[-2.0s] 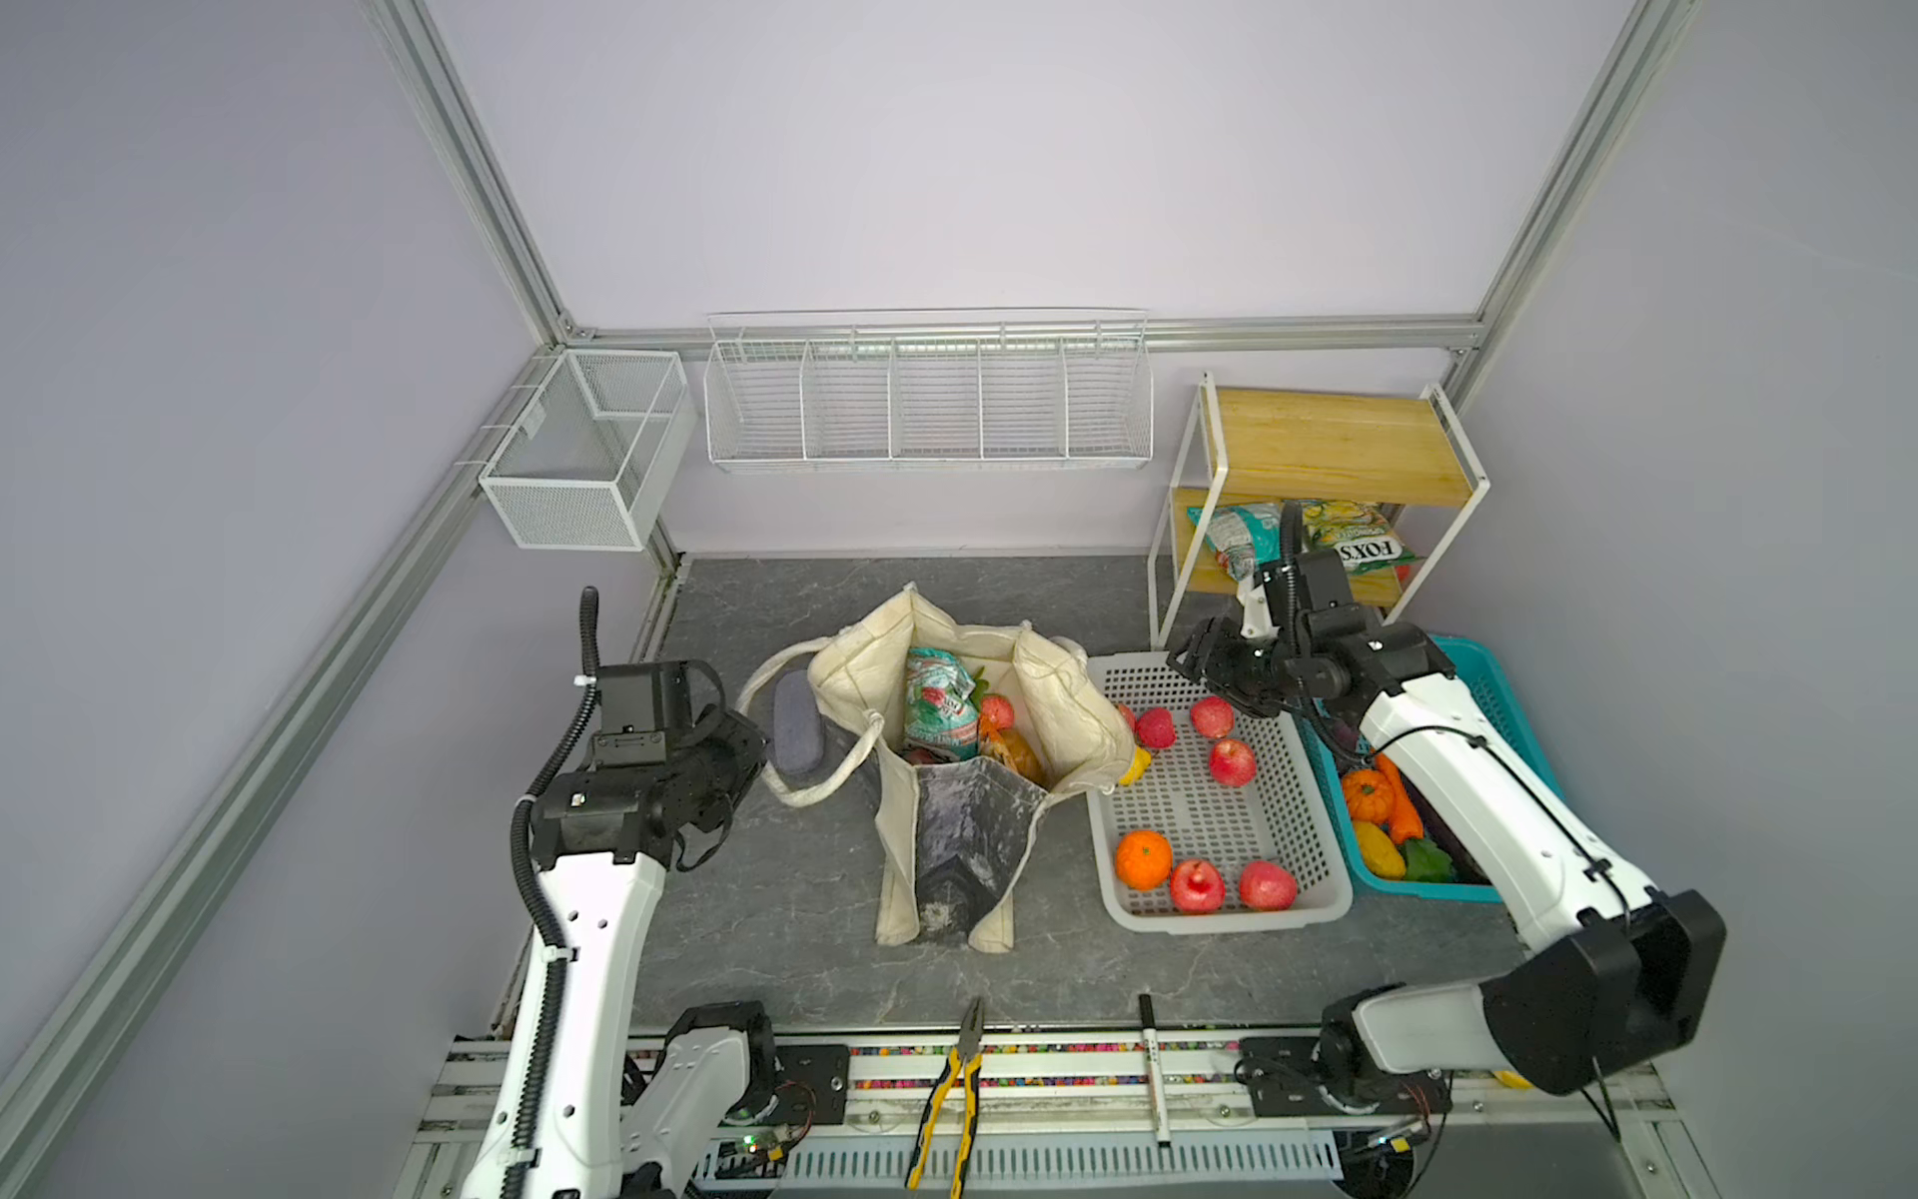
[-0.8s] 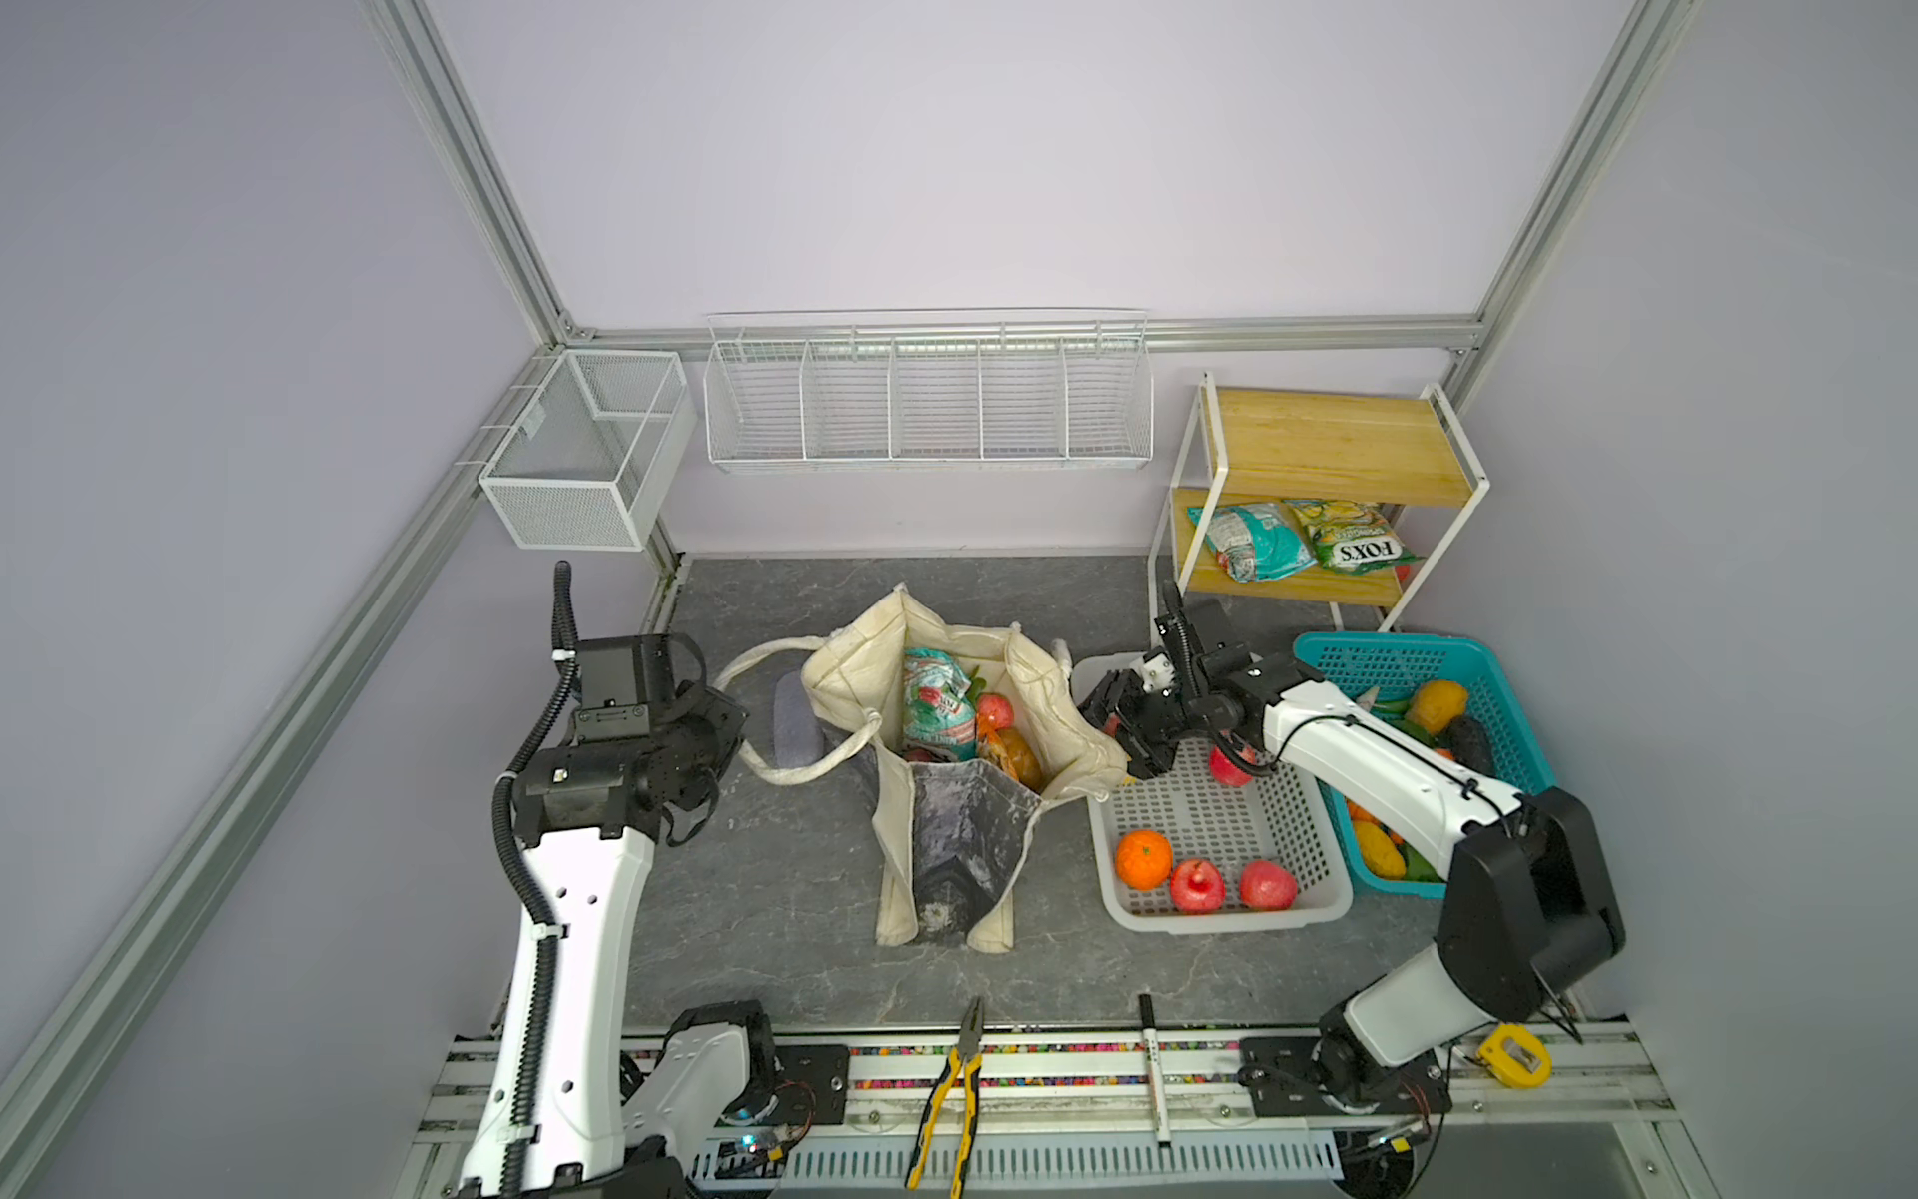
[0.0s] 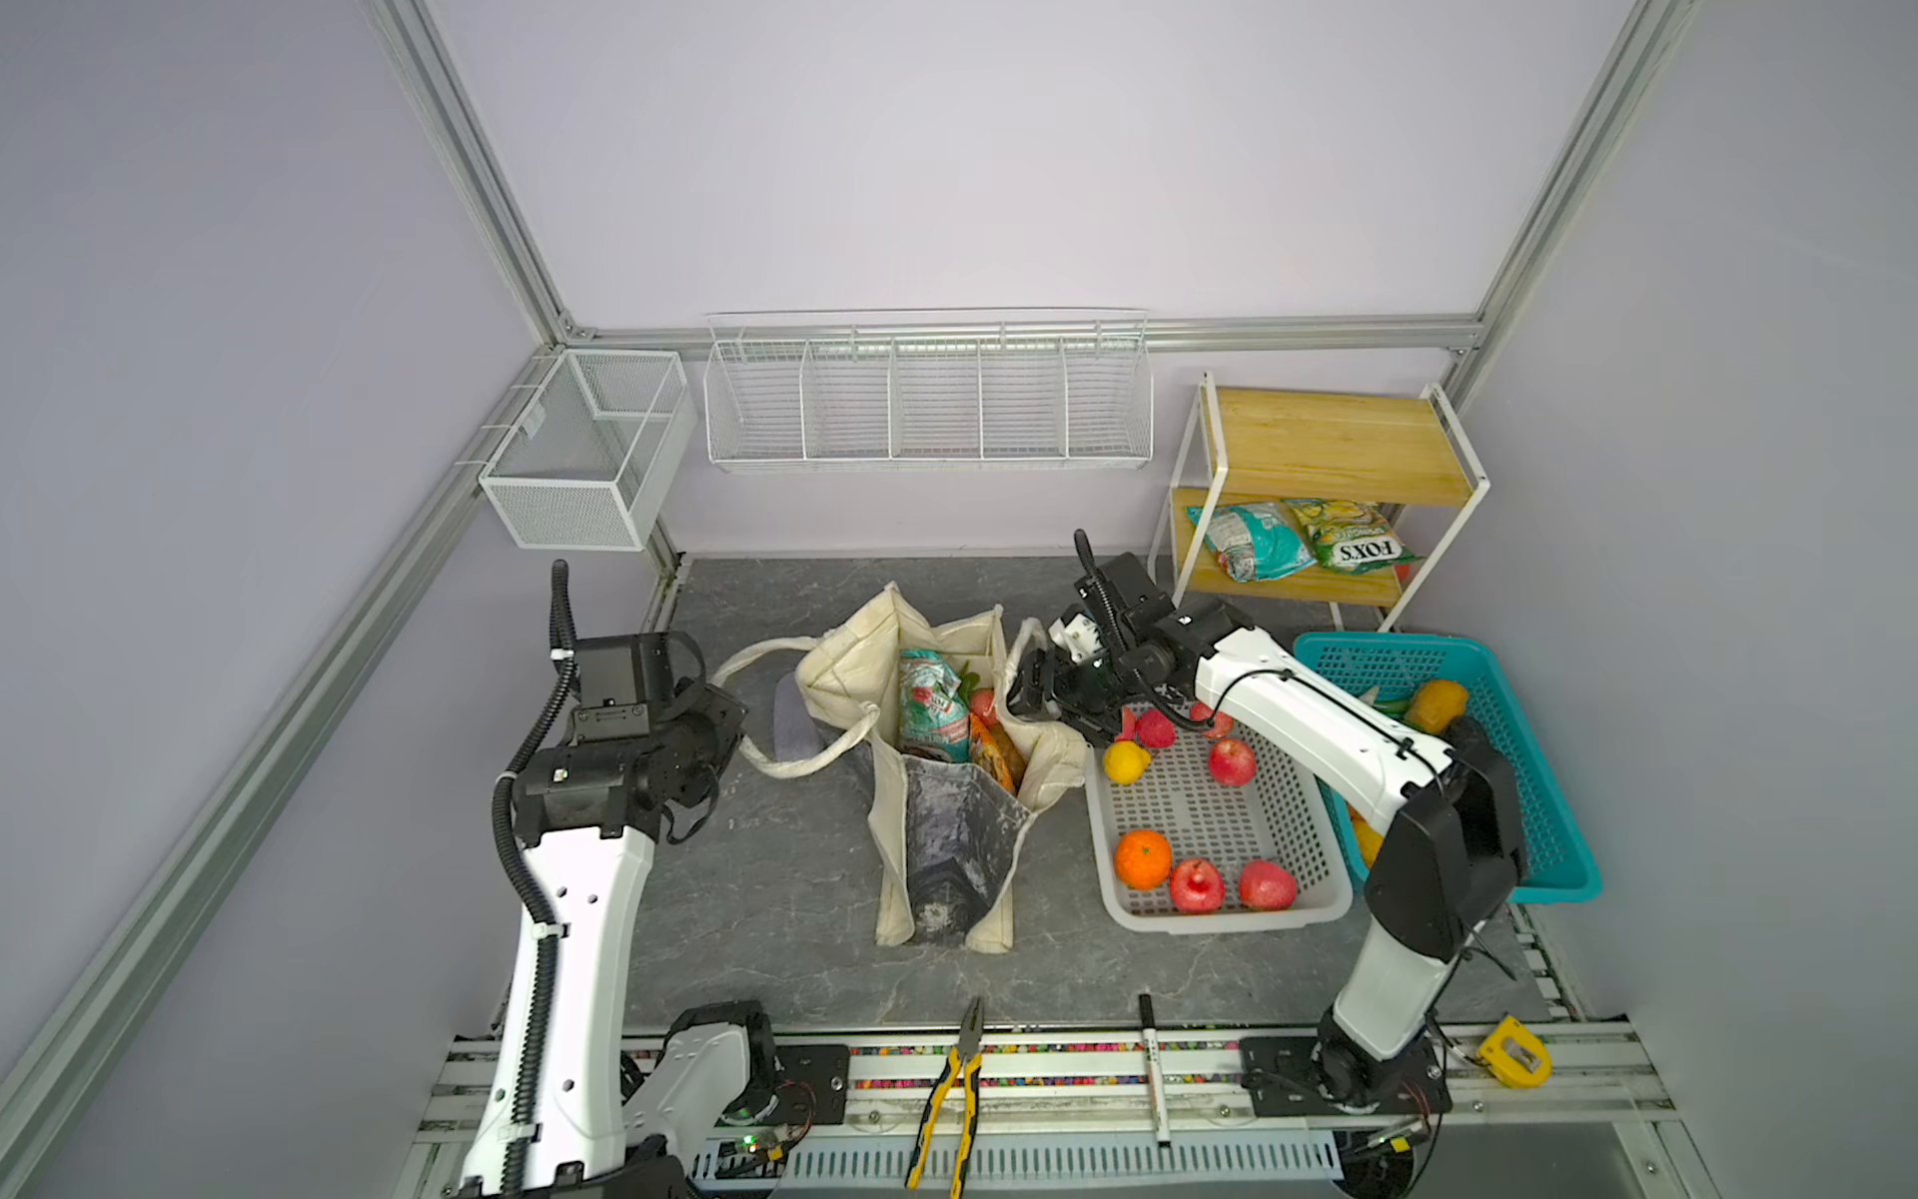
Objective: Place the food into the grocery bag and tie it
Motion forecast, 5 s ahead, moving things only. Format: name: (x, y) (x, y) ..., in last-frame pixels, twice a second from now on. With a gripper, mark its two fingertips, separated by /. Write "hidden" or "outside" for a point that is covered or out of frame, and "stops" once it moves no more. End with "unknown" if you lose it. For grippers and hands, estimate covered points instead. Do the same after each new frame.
robot's left gripper: (730, 726)/(732, 722) (730, 726)/(732, 722) (731, 726)/(733, 722) (731, 726)/(733, 722) (721, 695)/(724, 691) (752, 636)/(755, 633) (793, 601)/(796, 598) (882, 554)/(885, 552) (929, 545)/(933, 542) (933, 566)/(937, 562) (871, 564)/(907, 531)
robot's right gripper: (1000, 712)/(1046, 736) (1069, 665)/(1127, 684) (1047, 692)/(1101, 702) (1023, 711)/(1056, 710) (1099, 662)/(1104, 661) (1085, 631)/(1090, 631) (1021, 623)/(1024, 623) (968, 601)/(971, 601) (922, 578)/(923, 578) (902, 550)/(904, 550) (923, 520)/(924, 520)

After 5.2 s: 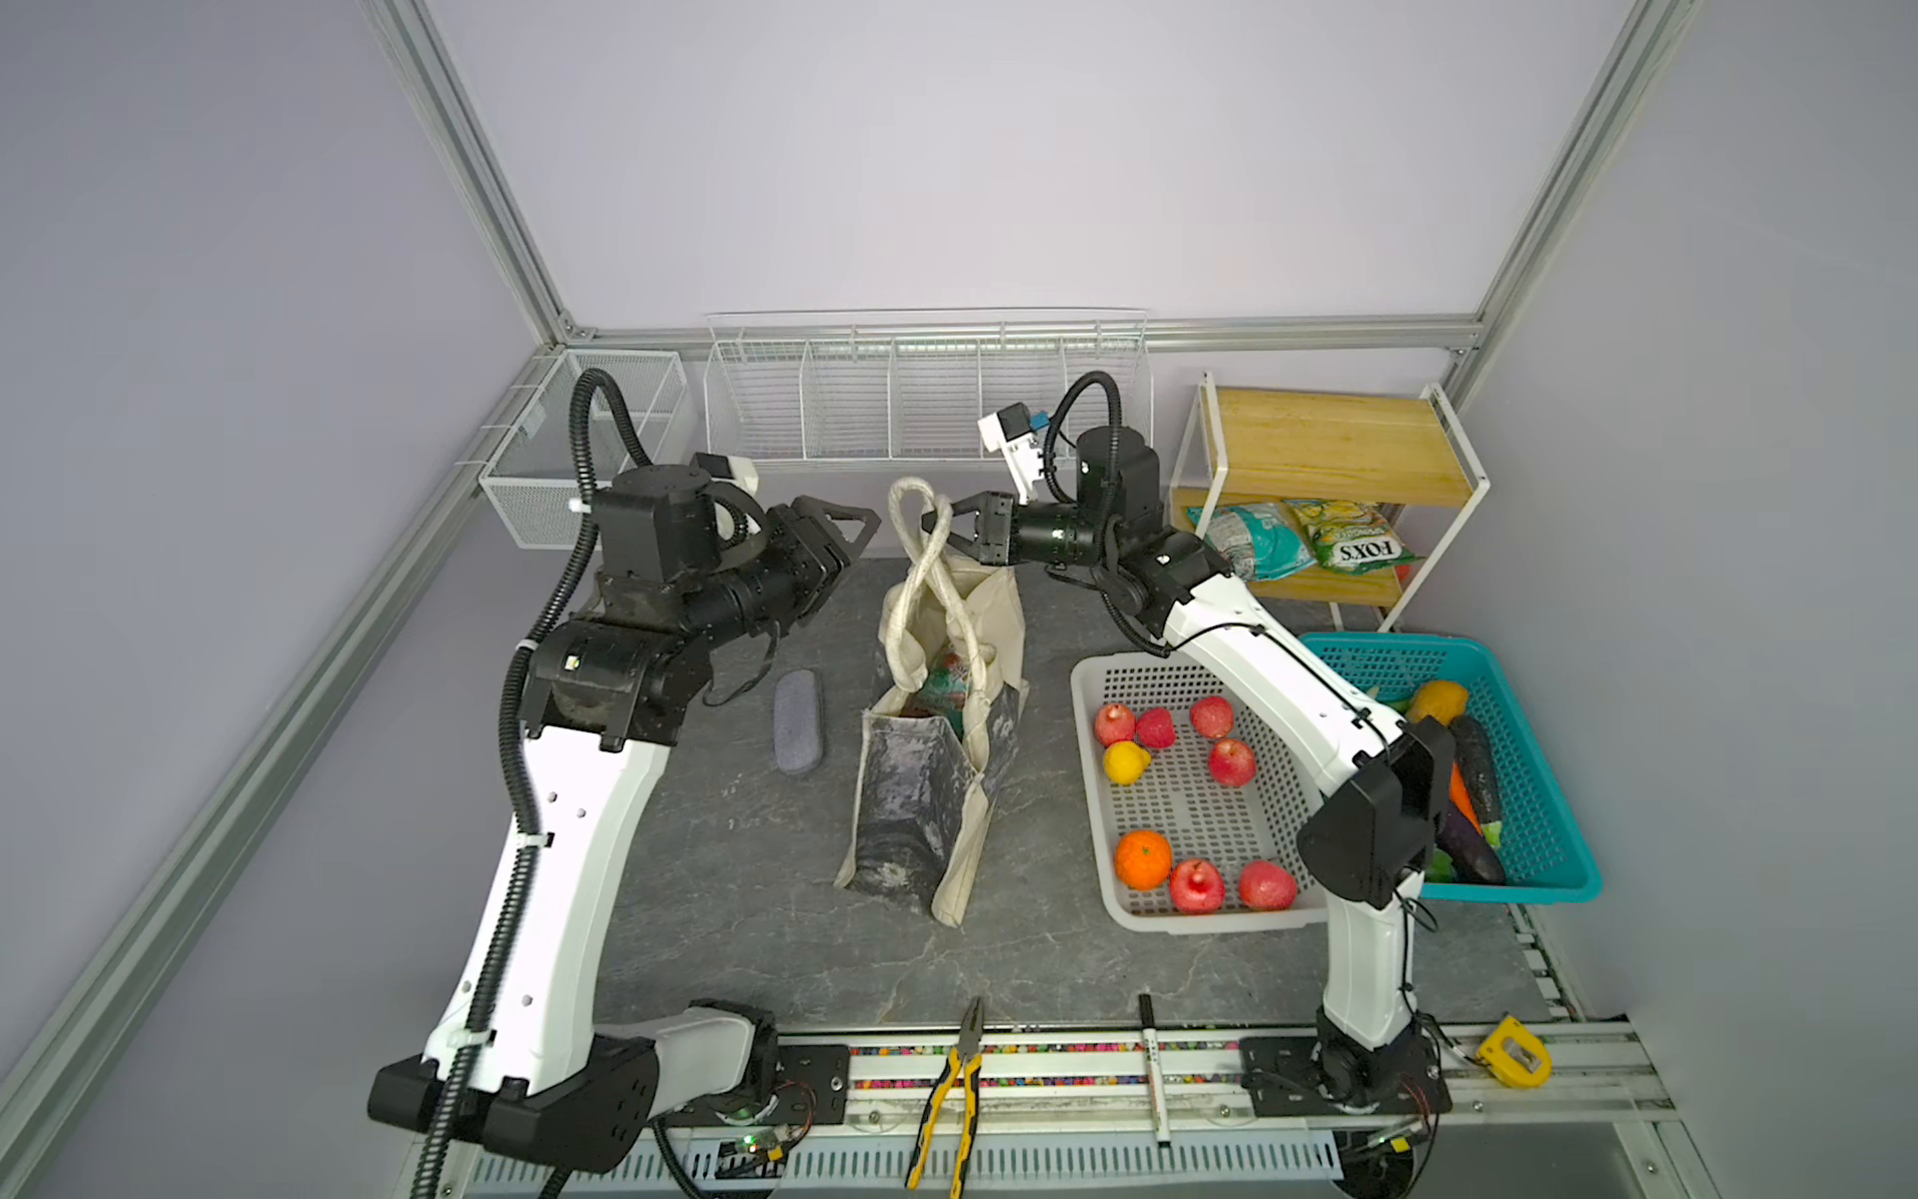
robot's left gripper: (851, 557)/(878, 520) (895, 521)/(915, 482) (926, 519)/(946, 481) (944, 515)/(946, 510) (935, 551)/(937, 547) (957, 533)/(958, 529) (950, 520)/(951, 516) (954, 525)/(956, 521) (949, 524)/(951, 520) (927, 528)/(929, 525) (916, 530)/(919, 528)
robot's right gripper: (923, 521)/(924, 521) (930, 534)/(932, 534) (934, 545)/(936, 544) (940, 557)/(942, 556) (946, 530)/(954, 527) (960, 504)/(970, 500) (1009, 590)/(1018, 584) (961, 608)/(965, 591) (937, 585)/(932, 569) (917, 568)/(910, 562) (903, 552)/(899, 553)

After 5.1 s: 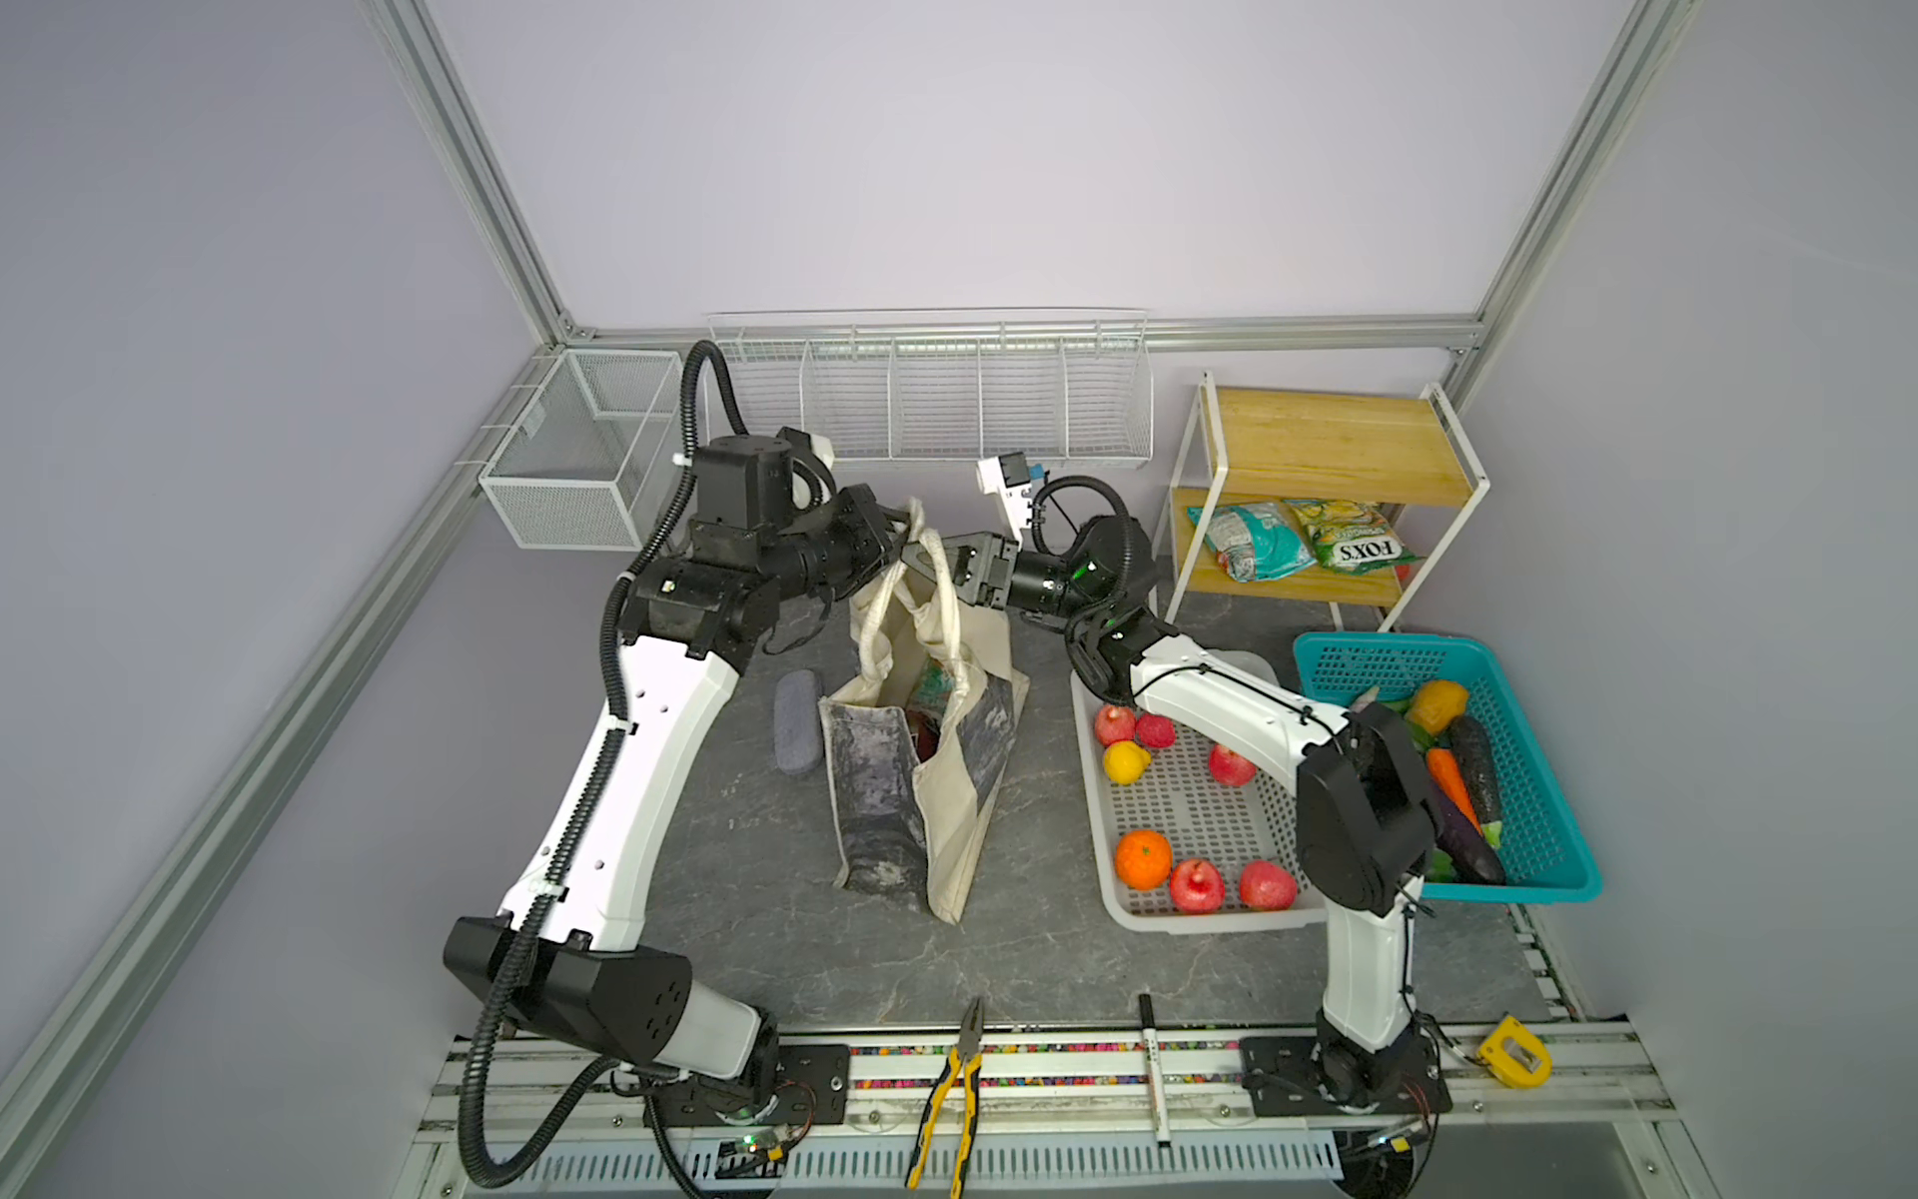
robot's left gripper: (916, 530)/(919, 528) (909, 531)/(911, 528) (909, 539)/(912, 537) (908, 557)/(911, 554) (899, 561)/(902, 558) (906, 560)/(908, 557) (914, 565)/(917, 563) (912, 565)/(915, 563) (899, 571)/(901, 568) (855, 593)/(857, 590) (838, 604)/(840, 601)
robot's right gripper: (902, 551)/(899, 553) (898, 553)/(898, 554) (903, 575)/(904, 575) (948, 611)/(950, 610) (981, 632)/(982, 630) (963, 637)/(967, 632) (918, 617)/(929, 605) (896, 610)/(903, 602) (926, 623)/(928, 621) (973, 632)/(976, 631) (1000, 629)/(1004, 629)

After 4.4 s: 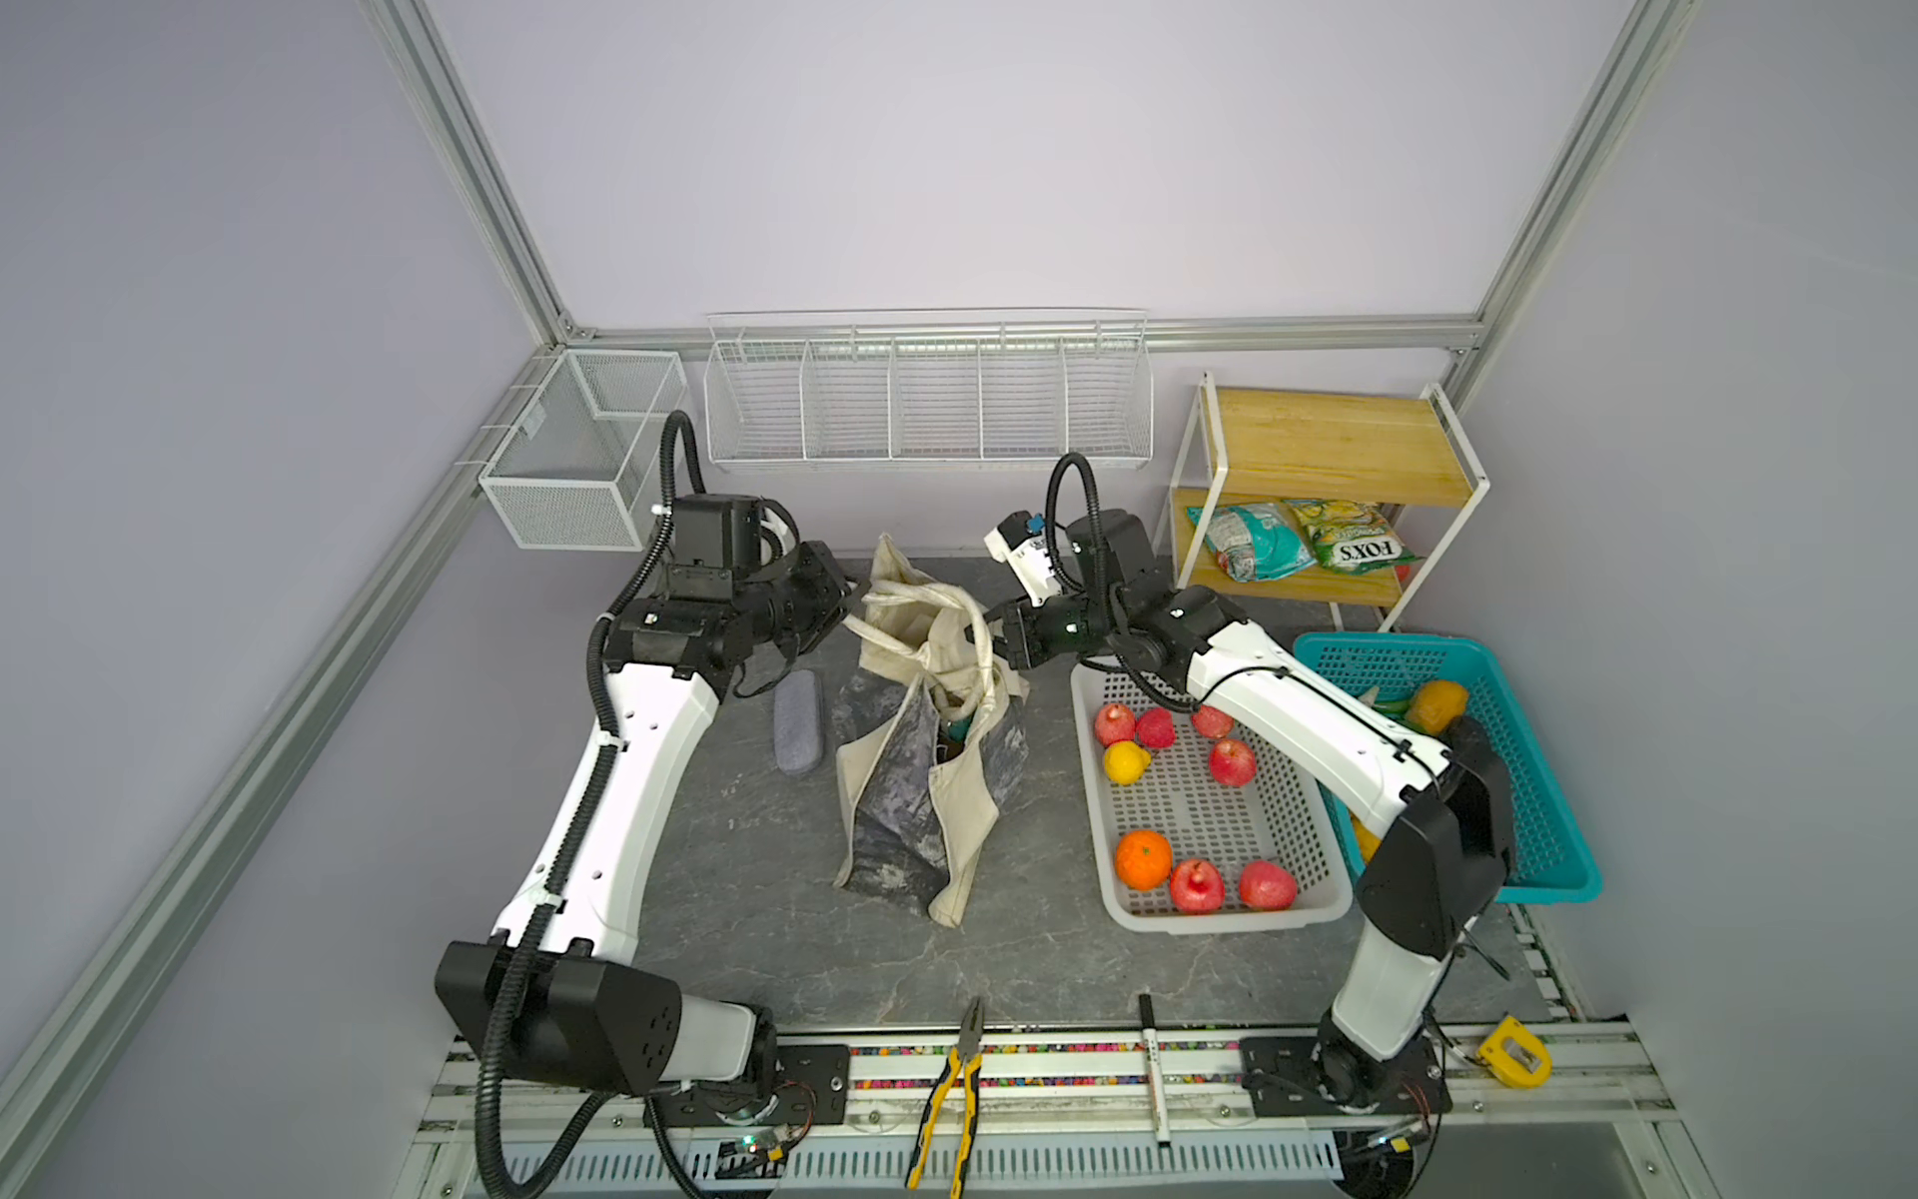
robot's left gripper: (862, 588)/(864, 585) (839, 602)/(841, 599) (831, 610)/(834, 607) (788, 644)/(790, 640) (770, 630)/(772, 626) (778, 628)/(780, 624) (785, 627)/(787, 623) (785, 625)/(787, 622) (780, 653)/(782, 650) stops
robot's right gripper: (968, 633)/(971, 632) (993, 629)/(997, 629) (1021, 634)/(1025, 635) (1064, 660)/(1067, 662) (1041, 637)/(1071, 629) (1003, 650)/(1031, 604) (1005, 658)/(1021, 601) (982, 646)/(983, 641) (1019, 665)/(1021, 661) (1035, 665)/(1039, 662) (1041, 650)/(1044, 647)

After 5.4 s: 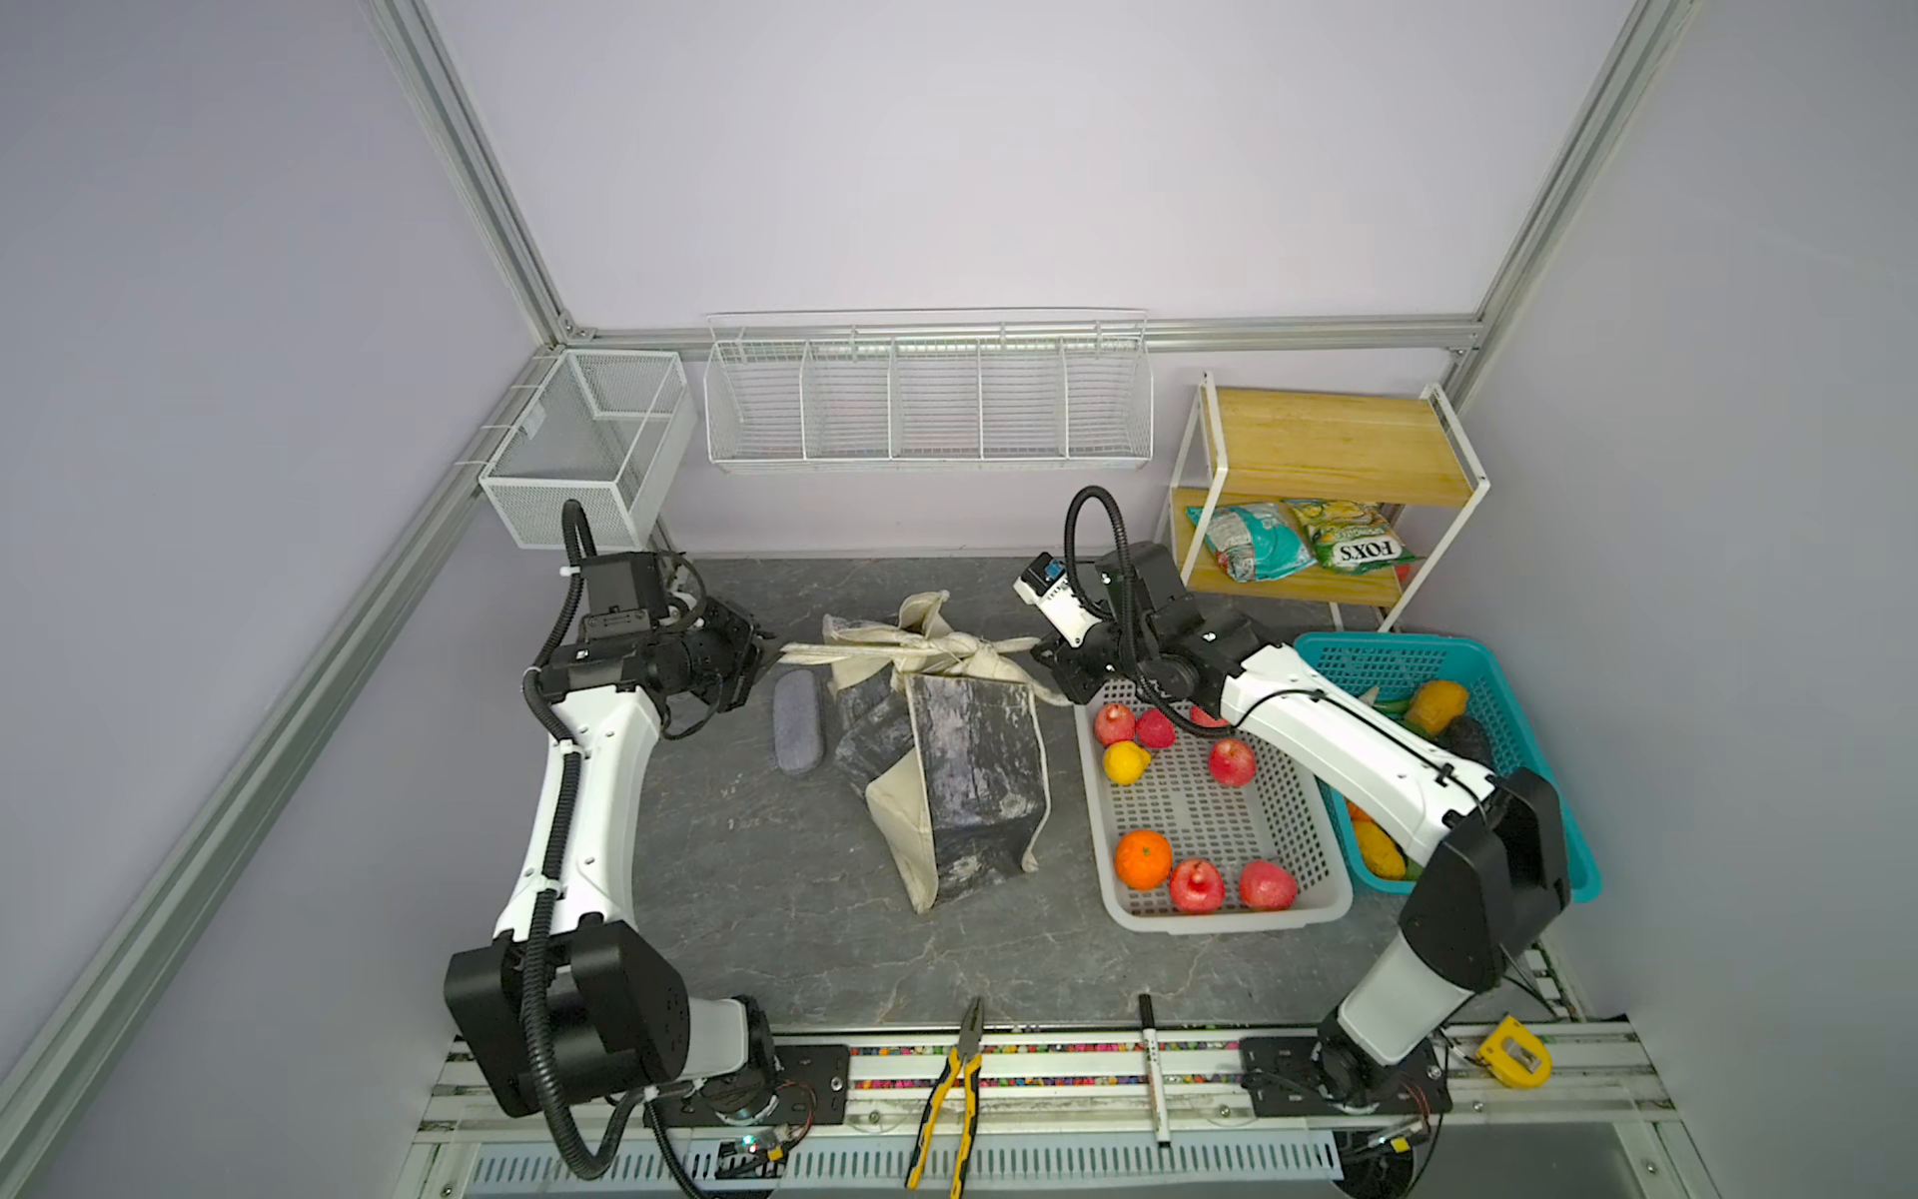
cream canvas tote bag: (947, 746) (961, 737) (980, 722) stops
robot's left gripper: (777, 644)/(779, 640) (804, 630)/(805, 627) (820, 616)/(823, 609) (773, 611)/(793, 573) (671, 585)/(720, 523) (637, 693)/(706, 650) (660, 731)/(733, 698) (671, 744)/(744, 710) (696, 732)/(770, 705) stops
robot's right gripper: (1041, 651)/(1044, 648) (1057, 644)/(1061, 641) (1068, 644)/(1076, 637) (1079, 644)/(1119, 614) (1116, 622)/(1187, 579) (1274, 656)/(1347, 662) (1290, 700)/(1358, 715) (1283, 685)/(1349, 697) (1270, 680)/(1336, 686) stops

